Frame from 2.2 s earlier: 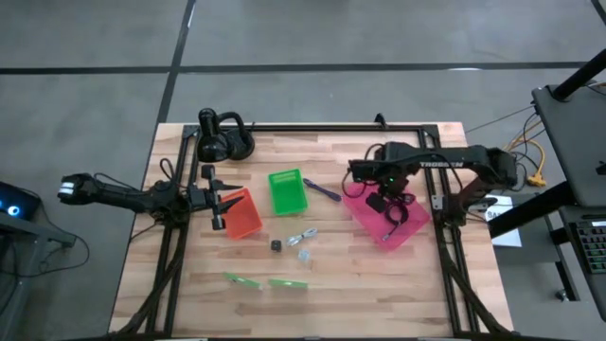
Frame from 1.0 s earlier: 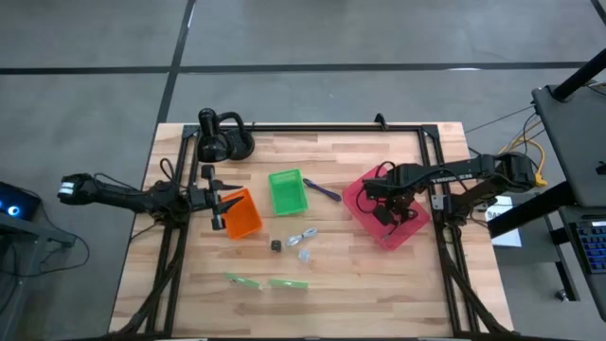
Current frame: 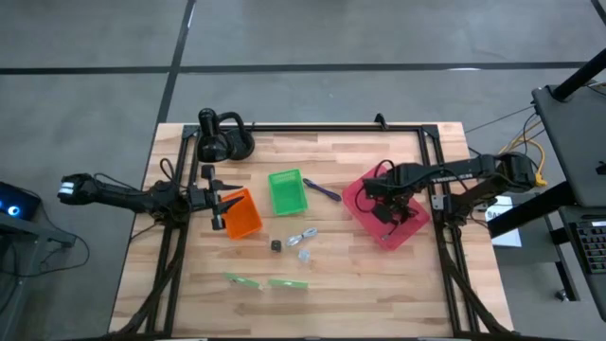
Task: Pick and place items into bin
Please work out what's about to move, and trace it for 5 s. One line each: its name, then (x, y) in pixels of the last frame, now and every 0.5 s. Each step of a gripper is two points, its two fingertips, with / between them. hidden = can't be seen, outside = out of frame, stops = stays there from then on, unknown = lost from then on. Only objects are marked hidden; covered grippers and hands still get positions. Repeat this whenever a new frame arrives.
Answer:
purple cable bundle: (323, 190) (323, 190) (323, 190) (323, 190) (323, 190) (323, 190) (323, 190) (321, 188) (321, 183) (332, 177) hidden
robot's right gripper: (393, 205)/(397, 201) (360, 190)/(363, 185) (326, 188)/(328, 178) (323, 194)/(325, 183) (324, 197)/(326, 187) (326, 200)/(328, 190) (327, 198)/(328, 193) (326, 193)/(326, 193) (331, 184)/(331, 184) (337, 178)/(337, 177) (366, 192)/(366, 191)

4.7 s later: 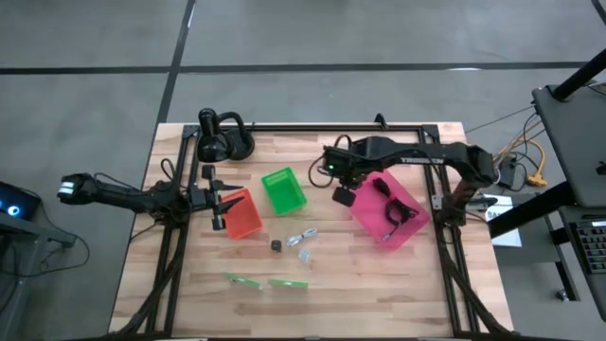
purple cable bundle: (337, 176) hidden hidden hidden hidden hidden hidden hidden hidden (386, 203) (386, 203)
robot's right gripper: (346, 181)/(346, 181) (377, 197)/(377, 196) (392, 200)/(393, 200) (389, 200)/(390, 199) (380, 201)/(383, 197) (338, 208)/(338, 202) (325, 222)/(324, 210) (316, 237)/(313, 223) stops

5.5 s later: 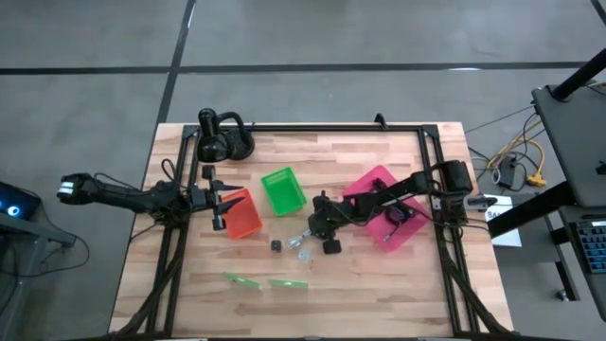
white cable bundle: (302, 238) (309, 223) (316, 208) (323, 193) (341, 198) (360, 203) (371, 207) (372, 209) (374, 214) stops
robot's right gripper: (312, 232)/(312, 230) (310, 225)/(310, 223) (309, 214)/(309, 212) (331, 196)/(332, 194) (368, 196)/(369, 195) (386, 210)/(388, 208) (386, 209)/(387, 208) (386, 210)/(388, 207) (380, 208)/(386, 201) (351, 215)/(354, 206) (328, 243)/(327, 233)

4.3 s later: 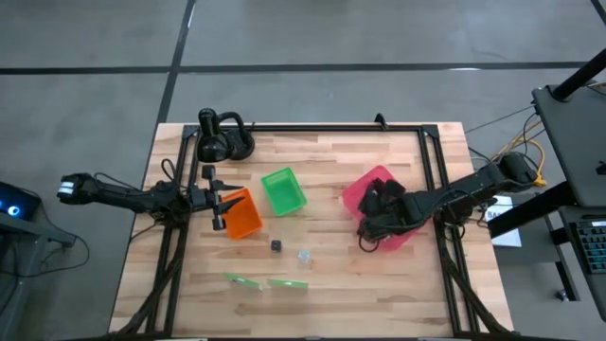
green packaged toothbrush: (288, 283) (288, 283) (288, 283) (288, 283) (288, 283) (288, 283) (288, 283) (288, 283) (288, 282) (284, 288) (288, 249)
robot's right gripper: (365, 210)/(370, 202) (338, 227)/(340, 217) (320, 257)/(319, 246) (302, 275)/(301, 259) (300, 296)/(298, 278) (301, 294)/(300, 276) (303, 292)/(302, 275) (302, 289)/(301, 274) (303, 288)/(303, 281) (301, 290)/(301, 288) (304, 254)/(304, 252)

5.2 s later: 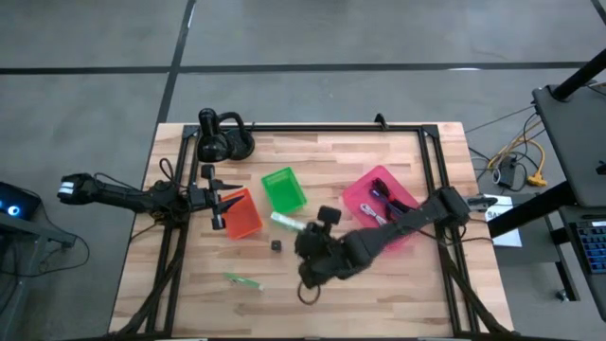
green packaged toothbrush: (291, 224) (289, 209) (286, 194) (286, 186) (287, 191) stops
robot's left gripper: (242, 187)/(244, 195) (242, 187)/(244, 195) (242, 187)/(244, 195) (242, 187)/(244, 195) (242, 187)/(244, 195) (243, 187)/(244, 195) (243, 187)/(244, 195) (242, 187)/(243, 194) (243, 192)/(243, 201) (271, 208)/(269, 216) (284, 212)/(282, 228)
robot's right gripper: (304, 231)/(305, 229) (304, 189)/(305, 188) (296, 189)/(297, 187) (294, 191)/(295, 190) (294, 193)/(296, 190) (293, 193)/(297, 186) (318, 201)/(320, 196) (339, 209)/(339, 209) (348, 209)/(348, 209) (349, 197)/(349, 197) (349, 189)/(349, 189)

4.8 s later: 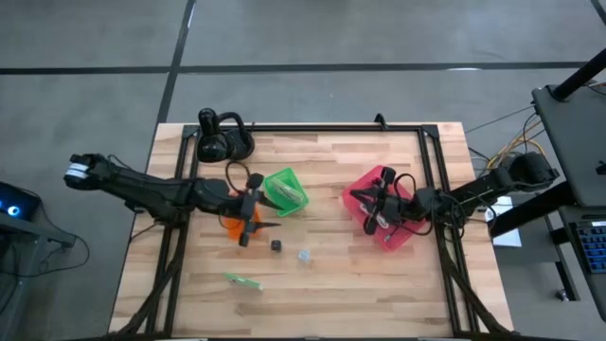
green packaged toothbrush: (243, 281) (243, 281) (243, 281) hidden hidden hidden hidden (264, 250) (271, 229) (282, 194) hidden
robot's left gripper: (281, 207)/(279, 219) (278, 232)/(277, 247) (257, 259)/(259, 274) (245, 269)/(248, 285) (245, 269)/(246, 286) (246, 271)/(245, 287) (242, 282)/(242, 284) (246, 273)/(245, 275) (272, 221)/(271, 222) (280, 198)/(279, 199) (279, 194)/(278, 195)

